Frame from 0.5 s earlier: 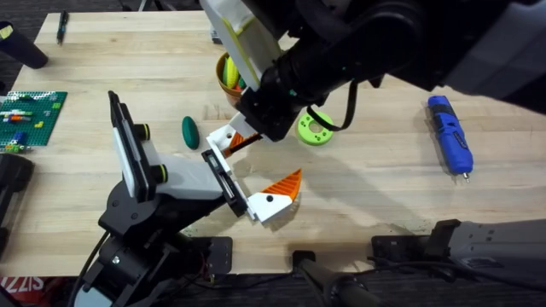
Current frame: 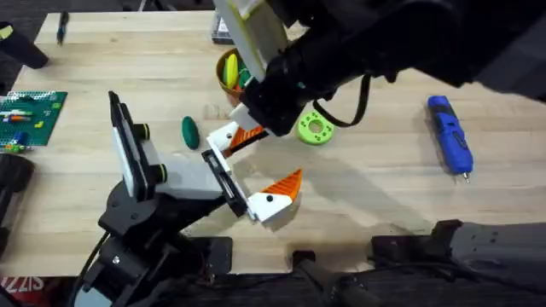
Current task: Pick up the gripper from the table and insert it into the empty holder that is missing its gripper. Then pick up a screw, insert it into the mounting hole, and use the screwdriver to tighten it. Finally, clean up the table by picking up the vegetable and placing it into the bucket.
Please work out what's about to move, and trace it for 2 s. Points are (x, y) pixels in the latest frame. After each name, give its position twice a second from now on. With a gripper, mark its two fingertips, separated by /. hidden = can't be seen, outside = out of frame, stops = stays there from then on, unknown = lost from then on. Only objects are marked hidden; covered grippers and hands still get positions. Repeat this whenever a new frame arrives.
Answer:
right gripper: (247, 125)/(276, 106) (237, 125)/(276, 103) (235, 132)/(270, 108) (233, 138)/(266, 113) (232, 140)/(264, 114)

